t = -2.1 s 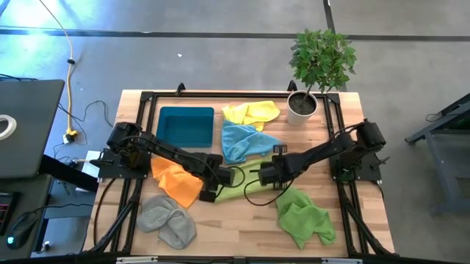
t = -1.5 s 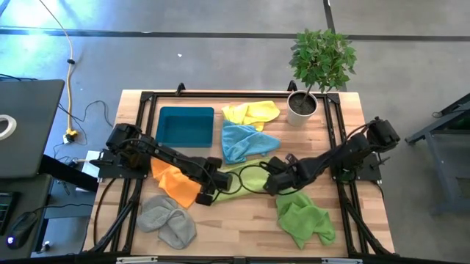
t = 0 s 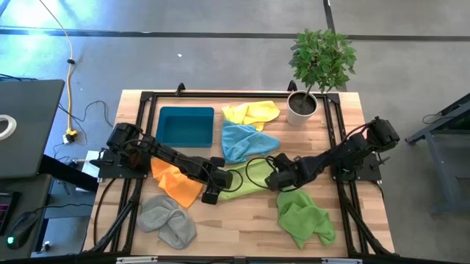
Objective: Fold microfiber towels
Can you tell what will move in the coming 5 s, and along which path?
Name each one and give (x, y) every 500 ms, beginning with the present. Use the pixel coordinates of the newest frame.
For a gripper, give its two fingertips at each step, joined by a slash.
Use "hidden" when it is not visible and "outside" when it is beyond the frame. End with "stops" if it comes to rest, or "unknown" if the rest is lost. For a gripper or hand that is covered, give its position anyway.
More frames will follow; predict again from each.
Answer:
lime green towel: (249, 178) (250, 178) (251, 177) (251, 177) (251, 177) (254, 176) (285, 169) (278, 169) (270, 170) (262, 170) (260, 171)
robot's left gripper: (221, 181)/(220, 186) (221, 180)/(220, 185) (221, 180)/(220, 185) (221, 180)/(220, 185) (221, 180)/(220, 185) (225, 178)/(224, 183) (228, 176)/(228, 182) (225, 176)/(224, 181) (218, 174)/(216, 180) (212, 173)/(210, 178) (210, 173)/(208, 178)
robot's right gripper: (273, 175)/(280, 170) (274, 174)/(282, 170) (273, 175)/(280, 171) (277, 174)/(284, 169) (276, 174)/(282, 171) (282, 172)/(282, 172) (316, 167)/(316, 167) (294, 173)/(294, 173) (264, 169)/(264, 169) (252, 169)/(252, 169) (248, 173)/(251, 170)

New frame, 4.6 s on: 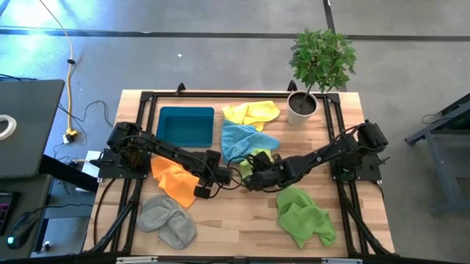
robot's left gripper: (211, 173)/(209, 178) (210, 173)/(208, 178) (212, 174)/(211, 179) (222, 176)/(221, 181) (227, 174)/(226, 179) (235, 171)/(234, 176) (242, 173)/(241, 179) stops
robot's right gripper: (251, 168)/(251, 168) (247, 174)/(250, 170) (266, 166)/(270, 159) (285, 148)/(291, 142) (291, 155)/(296, 150) (293, 156)/(296, 151) (292, 156)/(293, 149) (291, 151)/(291, 144) (292, 147)/(292, 140) (291, 148)/(292, 141) (297, 131)/(299, 126)

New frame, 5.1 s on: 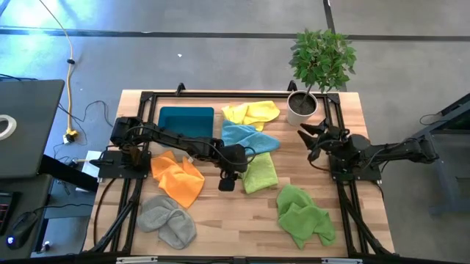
lime green towel: (259, 172) (259, 172) (259, 172) (259, 173) (257, 174) (257, 174) (258, 174) (259, 172) (252, 164) (240, 153) (228, 142)
robot's left gripper: (242, 173)/(241, 179) (242, 173)/(240, 179) (241, 176)/(238, 181) (248, 178)/(244, 182) (245, 178)/(240, 181) (243, 178)/(236, 182) (246, 176)/(240, 180) (247, 178)/(247, 178) (244, 170)/(244, 170) (228, 146)/(228, 146) (228, 129)/(228, 129)
robot's right gripper: (297, 131)/(299, 125) (292, 136)/(295, 130) (291, 139)/(294, 134) stops

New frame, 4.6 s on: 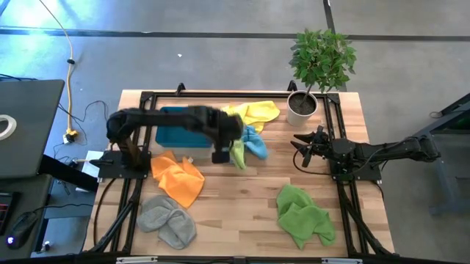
lime green towel: (237, 150) (225, 139) (213, 128) (202, 123) (192, 127) (185, 128) stops
robot's left gripper: (227, 143)/(227, 144) (225, 125)/(226, 126) (209, 119)/(209, 120) (191, 112)/(191, 112) (180, 120)/(180, 121) (178, 120)/(180, 122) (182, 116)/(186, 121) (223, 141)/(223, 148) (236, 161)/(234, 167) (229, 155)/(227, 160) (230, 153)/(230, 153)

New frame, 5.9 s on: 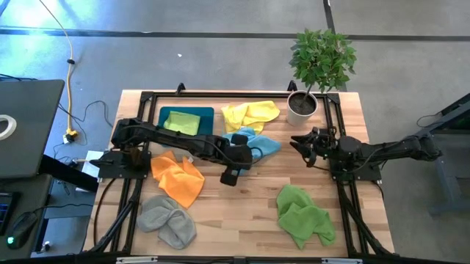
blue towel: (250, 147) (255, 151) (247, 155) (239, 158) (240, 158) (240, 158) (241, 158) (244, 164) (249, 175) (250, 174) (254, 173)
robot's left gripper: (244, 162)/(244, 162) (253, 148)/(253, 148) (248, 140)/(248, 140) (244, 143)/(244, 143) (247, 143)/(247, 143) (247, 141)/(247, 141) (250, 140)/(250, 140) (248, 149)/(248, 150) (251, 169)/(251, 169) (251, 177)/(248, 181) (244, 170)/(242, 176)
robot's right gripper: (290, 142)/(291, 137) (289, 144)/(289, 138) (273, 145)/(273, 139) (260, 151)/(260, 143) (255, 153)/(256, 145) (258, 158)/(258, 150) (258, 154)/(258, 154) (260, 167)/(260, 167) (269, 183)/(269, 183) (272, 186)/(272, 186) (280, 193)/(280, 193)

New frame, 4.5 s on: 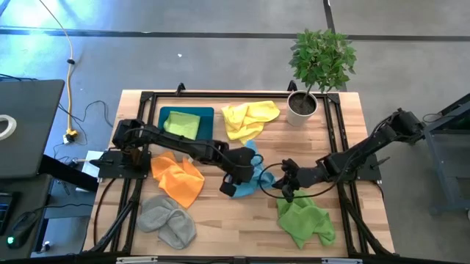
blue towel: (250, 174) (254, 173) (257, 173) (258, 173) (257, 173) (257, 173) (257, 171) (257, 167) (255, 152) (253, 136) (252, 126)
robot's left gripper: (251, 177)/(248, 181) (244, 170)/(242, 176) (255, 180)/(253, 186) (251, 187)/(250, 193) (256, 194)/(256, 200) (254, 195)/(254, 201) (244, 194)/(244, 194) (238, 170)/(238, 170) (236, 131)/(236, 131) (230, 124)/(230, 124) (225, 100)/(225, 100)
robot's right gripper: (272, 186)/(272, 186) (280, 193)/(280, 193) (280, 184)/(280, 184) (277, 169)/(277, 169) (273, 172)/(273, 172) (270, 173)/(270, 173) (272, 181)/(272, 181) (277, 164)/(277, 164) (286, 136)/(286, 136) (286, 131)/(286, 131) (292, 116)/(292, 116)

